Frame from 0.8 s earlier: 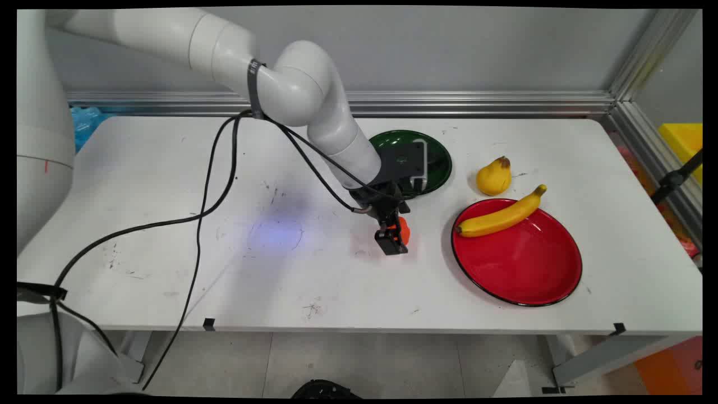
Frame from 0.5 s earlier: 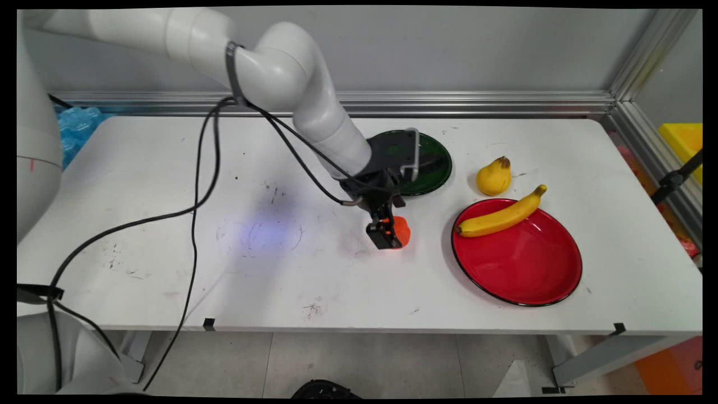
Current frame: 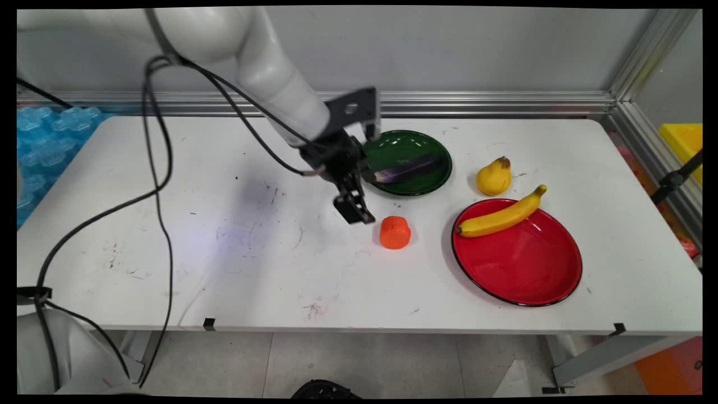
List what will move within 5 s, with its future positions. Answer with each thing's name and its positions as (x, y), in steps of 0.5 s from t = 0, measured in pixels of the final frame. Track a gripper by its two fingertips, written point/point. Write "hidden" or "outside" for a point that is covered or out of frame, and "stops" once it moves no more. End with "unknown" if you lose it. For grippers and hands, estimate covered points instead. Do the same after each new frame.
purple eggplant: (406, 169) (406, 169) (406, 169) (406, 169) (406, 169) (406, 169) (406, 169) (400, 167) (389, 158) (385, 172) (386, 203)
black robot gripper: (370, 220)/(372, 178) (352, 177)/(345, 139) (373, 159)/(362, 128) (394, 153)/(380, 127) (407, 167)/(393, 142) (412, 180)/(400, 154) (413, 180)/(404, 160) (407, 177)/(400, 160) (393, 171)/(387, 153) (384, 187)/(380, 167) (379, 219)/(380, 197)

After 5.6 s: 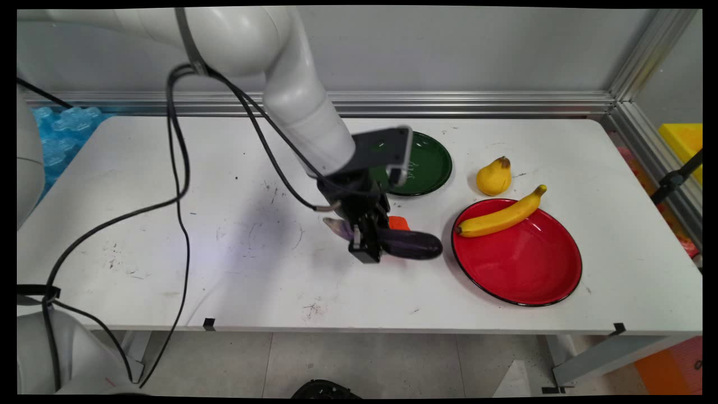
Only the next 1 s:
purple eggplant: (387, 240) (400, 267) (402, 278)
black robot gripper: (374, 257)/(379, 232) (389, 284)/(393, 259) (398, 294)/(401, 262)

